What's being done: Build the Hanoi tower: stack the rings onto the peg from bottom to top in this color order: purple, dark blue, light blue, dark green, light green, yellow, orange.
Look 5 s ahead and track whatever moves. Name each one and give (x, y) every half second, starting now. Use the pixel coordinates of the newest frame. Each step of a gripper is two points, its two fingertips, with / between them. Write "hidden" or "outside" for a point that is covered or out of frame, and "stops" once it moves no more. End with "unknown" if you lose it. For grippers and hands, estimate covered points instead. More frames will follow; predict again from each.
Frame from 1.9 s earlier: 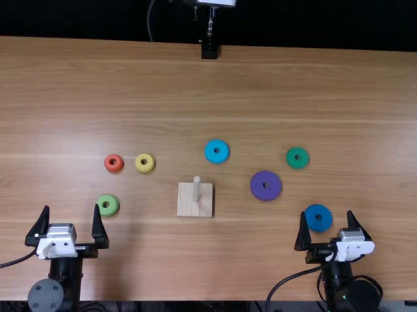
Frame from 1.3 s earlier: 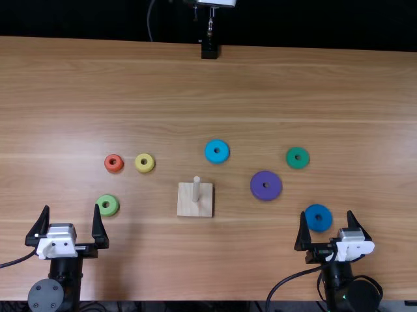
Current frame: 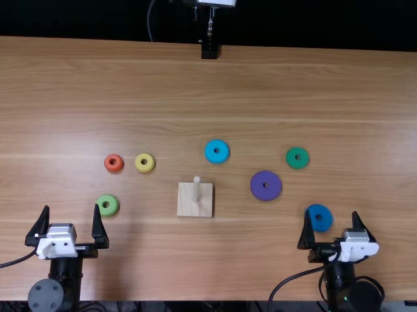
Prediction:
robot's right gripper: (308, 210)/(353, 210) (322, 200)/(372, 201) (322, 183)/(372, 182) (299, 173)/(344, 167) (273, 164)/(314, 158) (250, 176)/(288, 167) (248, 183)/(284, 175) (246, 185)/(281, 177) (245, 185)/(280, 177) (246, 184)/(277, 177) (247, 185)/(276, 178)

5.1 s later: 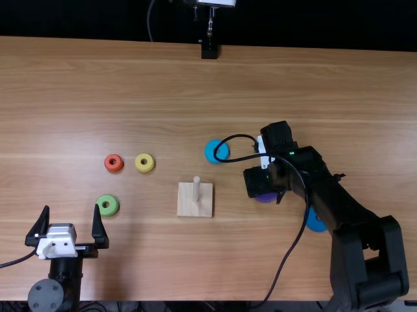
purple ring: (266, 187) (259, 192) (251, 192) (242, 181) (223, 167) (212, 166) hidden hidden hidden hidden (197, 180)
robot's right gripper: (247, 186)/(275, 179) (239, 187)/(270, 180) (231, 191)/(261, 179) (220, 183)/(252, 166) (199, 175)/(232, 152) (190, 175)/(221, 153) (183, 178)/(214, 155) (179, 181)/(209, 158) (174, 183)/(204, 160) stops

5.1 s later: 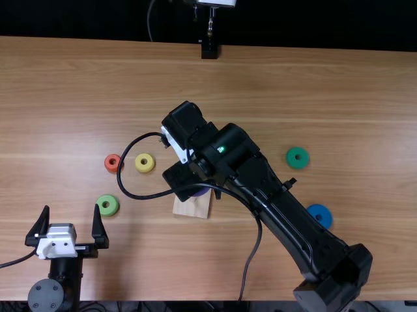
purple ring: (197, 180) (196, 186) (195, 193) (194, 199) stops
robot's right gripper: (173, 185)/(202, 162) (174, 190)/(206, 165) (165, 179)/(199, 153) (200, 138)/(239, 119) (263, 145)/(303, 134) (285, 179)/(324, 177) (297, 194)/(335, 196) (302, 199)/(341, 203) (303, 200)/(341, 204) (302, 203)/(340, 207) (299, 207)/(336, 211)

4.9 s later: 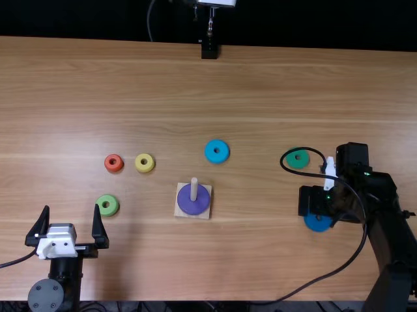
dark blue ring: (318, 218) (318, 218) (318, 218) (318, 217) (317, 213) (314, 206) (292, 195) (267, 184) (242, 177) (215, 177) (204, 176)
robot's right gripper: (300, 206)/(337, 210) (297, 212)/(334, 216) (296, 214)/(333, 218) (301, 213)/(329, 216) (302, 208)/(329, 211) (299, 204)/(327, 203) (276, 190)/(304, 182) (247, 185)/(275, 169) (221, 182)/(247, 162) (193, 184)/(217, 161) (188, 185)/(211, 162)

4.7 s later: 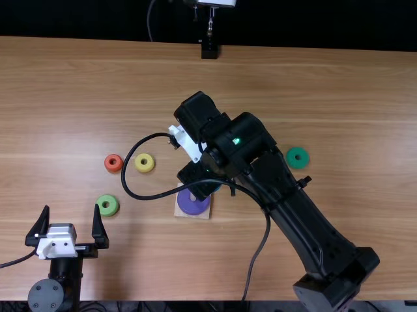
dark blue ring: (207, 177) (202, 176) (200, 177) (198, 178) (197, 178) (196, 184) (194, 197) stops
robot's right gripper: (189, 186)/(213, 163) (185, 183)/(208, 161) (180, 187)/(203, 164) (180, 187)/(203, 164) (178, 187)/(202, 165) (177, 189)/(202, 164) (172, 189)/(202, 160) (164, 168)/(196, 140) (177, 136)/(212, 117) (189, 150)/(223, 137) (198, 143)/(233, 132)

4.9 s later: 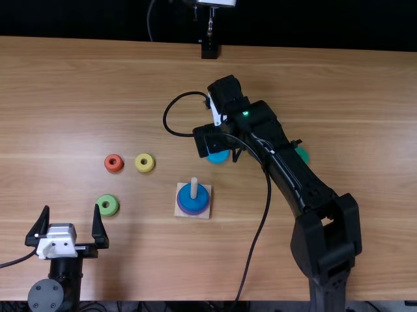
light blue ring: (217, 151) (217, 151) (217, 151) (217, 151) (217, 151) (217, 151) (217, 151) (217, 151) (218, 151) (219, 151) (224, 160)
robot's right gripper: (198, 143)/(233, 133) (196, 134)/(231, 124) (196, 136)/(230, 126) (197, 143)/(231, 133) (199, 150)/(233, 140) (199, 152)/(233, 143) (199, 153)/(232, 143) (199, 153)/(233, 144) (202, 153)/(230, 144) (205, 152)/(227, 145) (210, 163)/(232, 155)

